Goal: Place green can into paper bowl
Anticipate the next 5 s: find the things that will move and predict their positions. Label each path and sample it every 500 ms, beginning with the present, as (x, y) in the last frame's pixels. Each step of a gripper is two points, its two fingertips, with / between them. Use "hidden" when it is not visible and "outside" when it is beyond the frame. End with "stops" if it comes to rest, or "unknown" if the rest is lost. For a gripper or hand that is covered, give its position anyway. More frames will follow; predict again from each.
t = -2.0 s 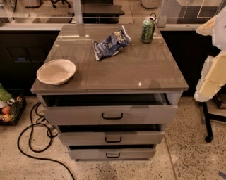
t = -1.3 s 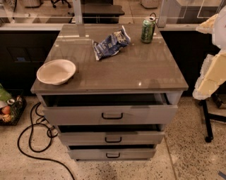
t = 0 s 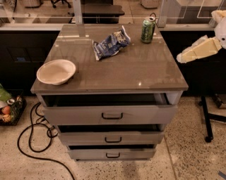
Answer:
robot gripper: (179, 59)/(213, 14) (175, 50)/(215, 7) (169, 45)/(211, 7) (163, 41)/(203, 10) (156, 38)/(195, 13) (151, 35)/(188, 16) (150, 34)/(185, 19) (147, 31)/(180, 17) (145, 27)/(177, 15) (143, 26)/(173, 16) (141, 27)/(168, 18)

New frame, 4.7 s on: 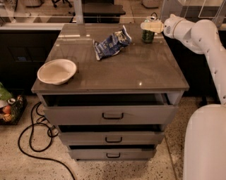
green can: (148, 30) (148, 30) (148, 30) (148, 30) (148, 30) (147, 27) (147, 24) (145, 20) (139, 16) (130, 16) (117, 22)
robot gripper: (142, 26)/(171, 16) (140, 28)/(167, 18) (138, 29)/(162, 21) (141, 27)/(149, 23) (142, 27)/(147, 23) (141, 24)/(147, 20) (140, 22)/(146, 17) (138, 18)/(145, 13) (132, 14)/(139, 9) (122, 14)/(130, 8) (109, 21)/(117, 14)

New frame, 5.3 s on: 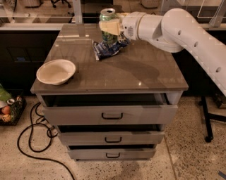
green can: (109, 26) (97, 35) (93, 36) (82, 39) (70, 45) (64, 51) (60, 57) (60, 60) (61, 61) stops
robot gripper: (100, 25)/(108, 18) (88, 34)/(96, 26) (85, 34)/(93, 27) (73, 38)/(82, 30) (61, 44)/(70, 36) (54, 51)/(63, 42) (49, 57)/(59, 47) (50, 60)/(60, 50) (51, 61)/(60, 51) (51, 62)/(61, 51) (49, 65)/(63, 49)

